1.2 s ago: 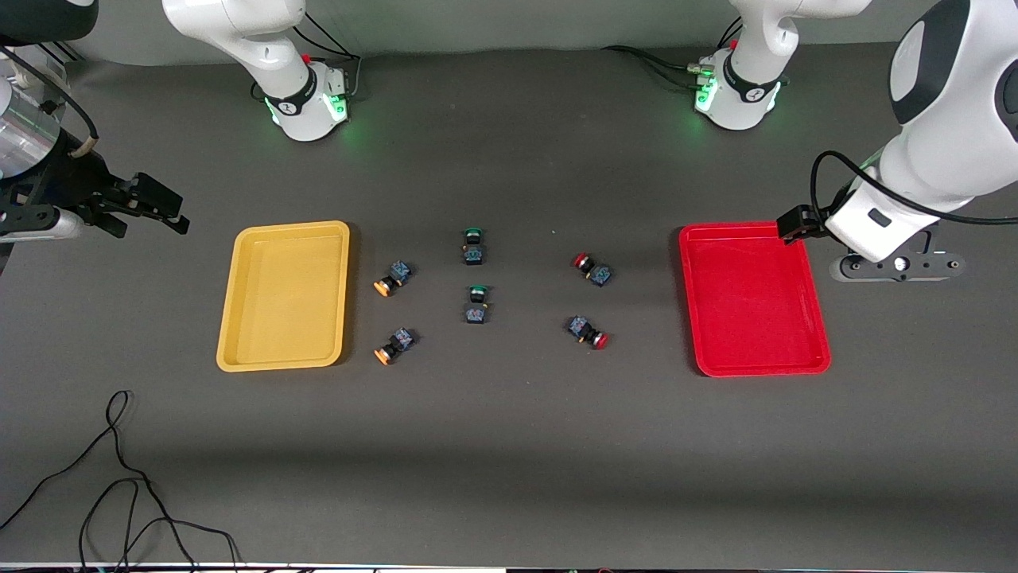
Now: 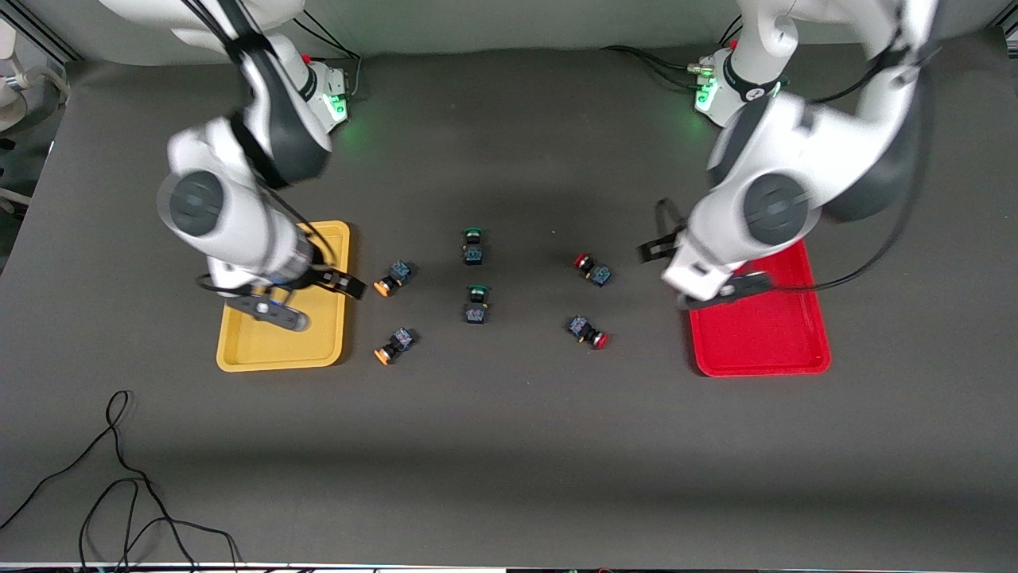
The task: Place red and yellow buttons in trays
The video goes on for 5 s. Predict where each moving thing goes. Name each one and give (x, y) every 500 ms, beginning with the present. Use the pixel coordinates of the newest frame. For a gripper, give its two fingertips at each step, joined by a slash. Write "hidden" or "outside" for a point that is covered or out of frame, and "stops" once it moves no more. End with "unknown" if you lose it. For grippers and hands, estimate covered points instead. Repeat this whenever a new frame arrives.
yellow push button: (393, 279) (393, 279) (393, 279) (393, 279) (371, 279) (331, 279) (300, 278) (302, 277) (302, 277) hidden hidden
red push button: (592, 269) (592, 269) (592, 269) (592, 269) (694, 244) (732, 259) (754, 275) (748, 279) hidden hidden (748, 279)
robot's left gripper: (652, 254)/(702, 240) (596, 281)/(636, 264) (578, 275)/(611, 255) (586, 270)/(601, 261) (667, 250)/(685, 239) (770, 252)/(789, 243) (744, 271)/(761, 263) (745, 272)/(786, 253) (680, 299)/(726, 274) (600, 364)/(627, 329) (575, 345)/(596, 313)
robot's right gripper: (316, 278)/(359, 294) (359, 288)/(395, 307) (371, 274)/(401, 296) (390, 270)/(410, 285) (381, 269)/(395, 280) (303, 271)/(318, 279) (290, 270)/(314, 283) (284, 294)/(320, 312) (347, 334)/(382, 357) (370, 342)/(402, 367) (391, 347)/(414, 366)

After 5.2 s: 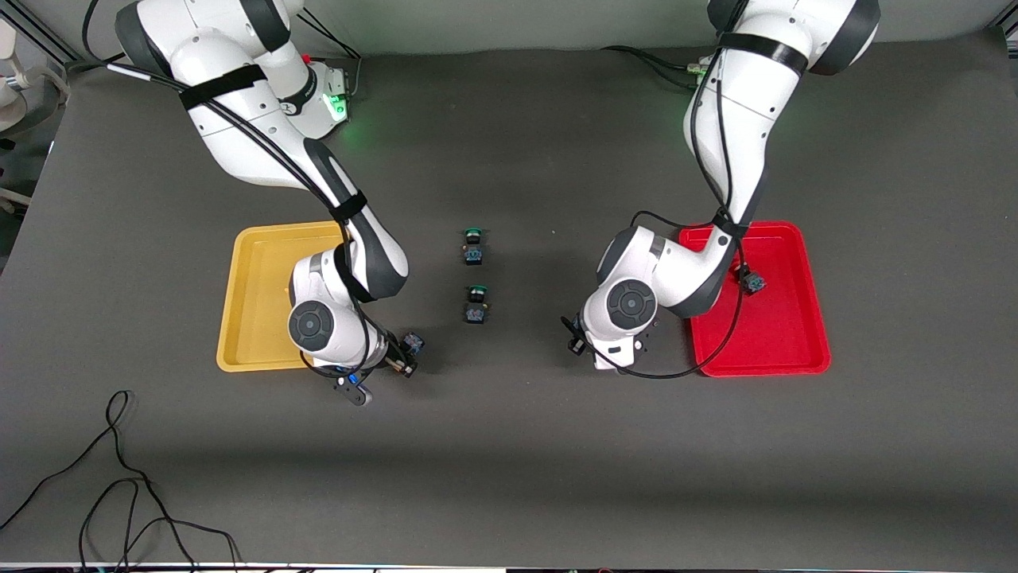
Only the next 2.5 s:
yellow push button: (404, 350) (344, 328) (319, 314) (302, 301) stops
red push button: (587, 331) (626, 319) (738, 320) (737, 328) stops
robot's left gripper: (579, 338)/(593, 318) (616, 321)/(629, 305) (736, 315)/(753, 302) (735, 330)/(755, 318) (750, 317)/(790, 293) (764, 266)/(816, 250)
robot's right gripper: (397, 353)/(411, 363) (342, 331)/(354, 340) (309, 318)/(323, 326) (276, 306)/(315, 322) (159, 195)/(217, 200) (113, 191)/(173, 189)

